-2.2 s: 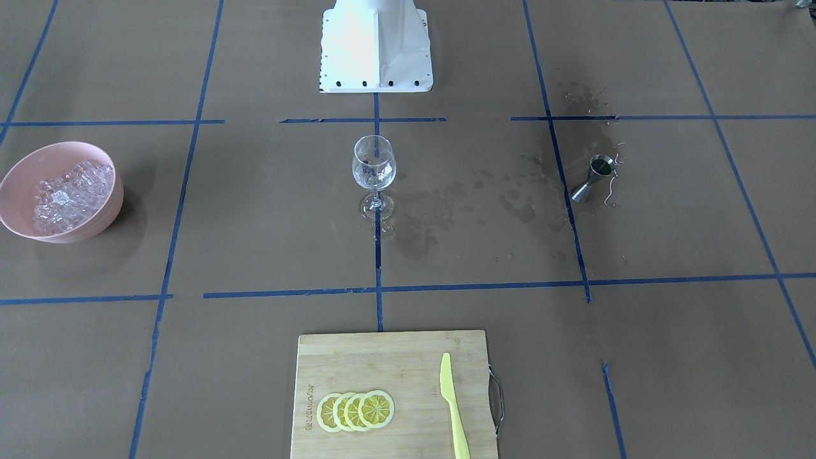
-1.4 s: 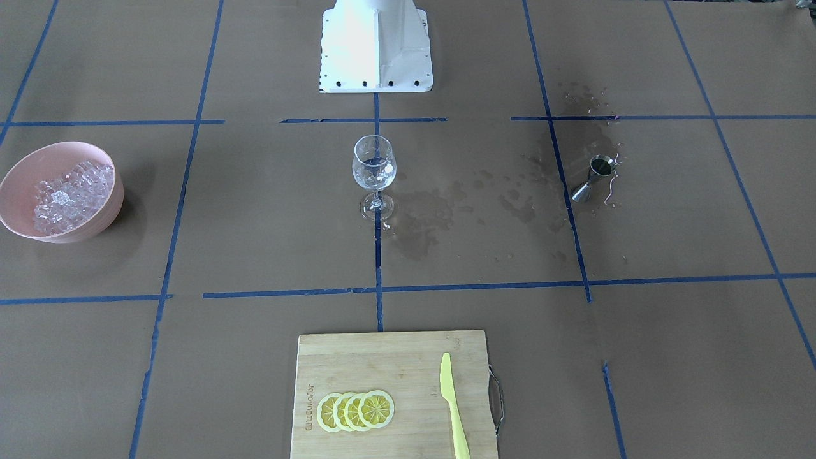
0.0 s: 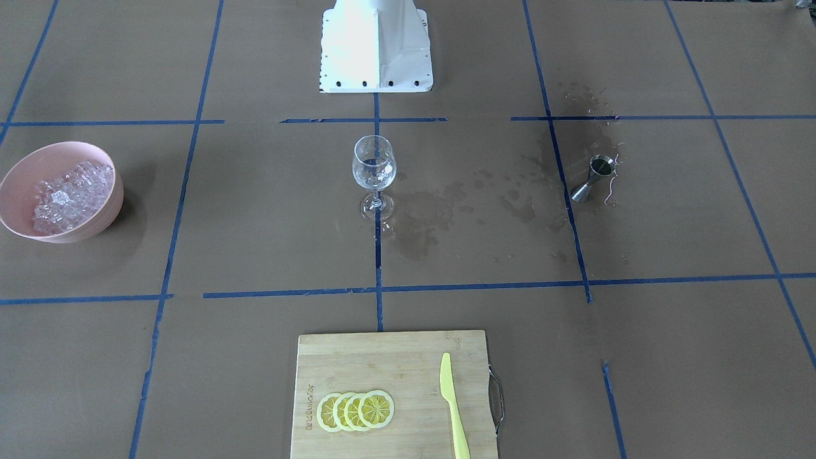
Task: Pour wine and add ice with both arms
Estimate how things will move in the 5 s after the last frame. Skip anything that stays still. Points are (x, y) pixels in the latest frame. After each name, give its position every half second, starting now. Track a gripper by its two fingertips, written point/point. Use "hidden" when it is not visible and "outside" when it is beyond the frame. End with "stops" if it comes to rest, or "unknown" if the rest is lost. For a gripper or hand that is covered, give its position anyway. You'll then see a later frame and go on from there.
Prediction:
robot's left gripper: outside (813, 189)/(754, 168) (709, 197)/(659, 182) (662, 186)/(614, 177) (637, 176)/(591, 170) (626, 183)/(581, 179) (618, 188)/(575, 184) (607, 190)/(576, 187) (597, 190)/(580, 188) (596, 190)/(581, 188) (598, 190)/(588, 189)

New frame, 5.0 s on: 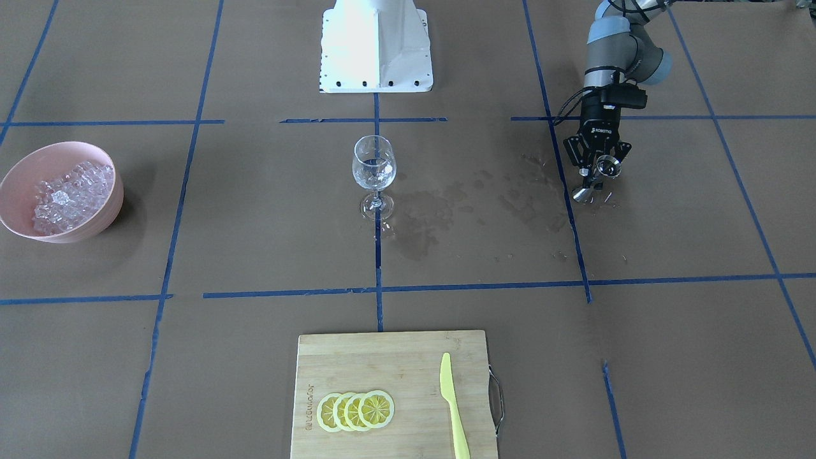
steel jigger: (597, 179) (602, 174) (580, 149) (554, 122) (517, 117) (476, 116) (426, 124) (417, 126) (412, 128) stops
robot's left gripper: (597, 190)/(588, 189) (603, 186)/(593, 185) (599, 168)/(588, 166) (552, 137)/(542, 133) (500, 123)/(493, 116) (479, 137)/(473, 128) (429, 145)/(424, 136) (413, 145)/(407, 137) stops

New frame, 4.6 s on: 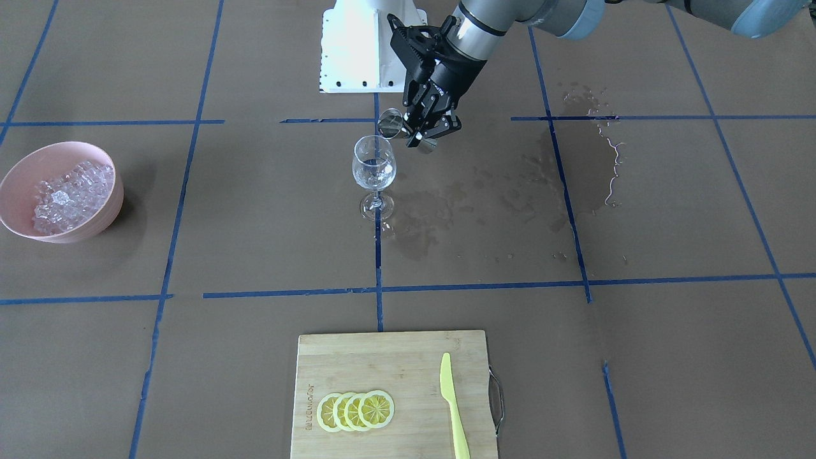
steel jigger: (405, 130) (408, 130) (410, 130) (408, 125) (406, 121) (404, 116) (406, 122) (407, 127) (408, 128) (421, 126) (449, 128)
robot's left gripper: (411, 147)/(406, 139) (410, 146)/(404, 138) (419, 143)/(414, 135) (416, 135)/(411, 128) (415, 130)/(410, 122) (415, 128)/(410, 120) (415, 128)/(409, 121) (417, 137)/(411, 130) (421, 141)/(414, 133) (420, 131)/(414, 123) (449, 139)/(441, 131)

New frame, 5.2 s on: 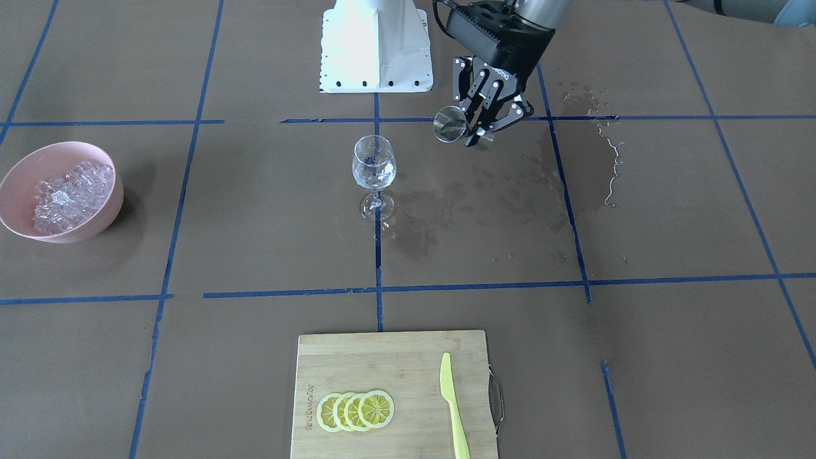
steel jigger: (463, 129) (530, 138) (598, 147) (666, 157) (644, 165) (619, 173) (603, 176) (597, 176) stops
robot's left gripper: (469, 146)/(460, 138) (530, 141)/(519, 135) (632, 157)/(620, 152) (665, 173)/(653, 170) (640, 179)/(629, 177) (619, 187)/(609, 186) (605, 188)/(595, 187) (596, 188)/(587, 187) (593, 187)/(583, 186) (604, 185)/(574, 181) (620, 177)/(579, 171)

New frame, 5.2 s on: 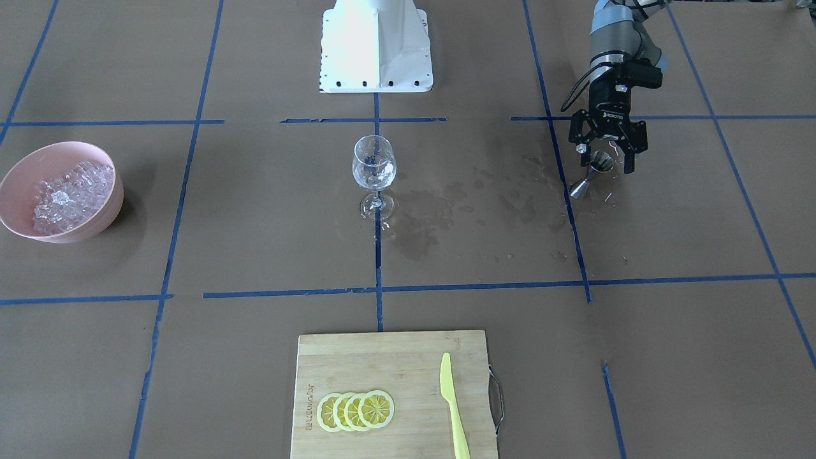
robot's left gripper: (627, 173)/(586, 167) (635, 163)/(593, 153) (647, 165)/(600, 151) (706, 211)/(648, 198) (813, 234)/(747, 220) outside/(805, 225) outside outside/(800, 148) stops
robot's right gripper: outside outside outside outside outside outside outside outside (18, 168)/outside (83, 177)/(29, 188) (93, 180)/(45, 192)

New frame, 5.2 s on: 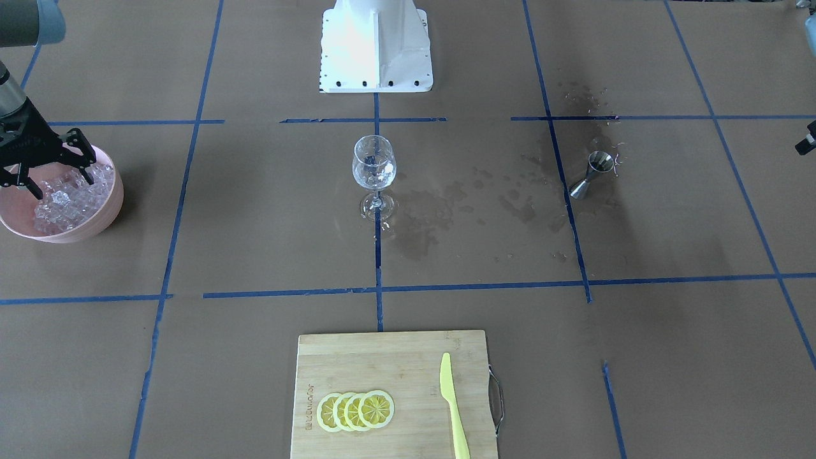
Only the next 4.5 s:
clear ice cube: (59, 198) (59, 198) (59, 198) (59, 198) (59, 198) (58, 198) (56, 198) (72, 195) (89, 192) (98, 190)
robot's left gripper: outside/(800, 150) outside/(800, 150) outside/(800, 150) outside/(800, 150) outside/(800, 151) outside/(800, 151) outside/(800, 151) outside/(800, 151) outside/(803, 156) outside
robot's right gripper: (92, 184)/(45, 197) (94, 185)/(54, 198) (89, 185)/(51, 198) (85, 188)/(45, 200) (82, 191)/(44, 203) (73, 196)/(55, 202) (65, 197)/(54, 200) (63, 182)/(52, 186) (87, 182)/(76, 187) (145, 181)/(133, 186)

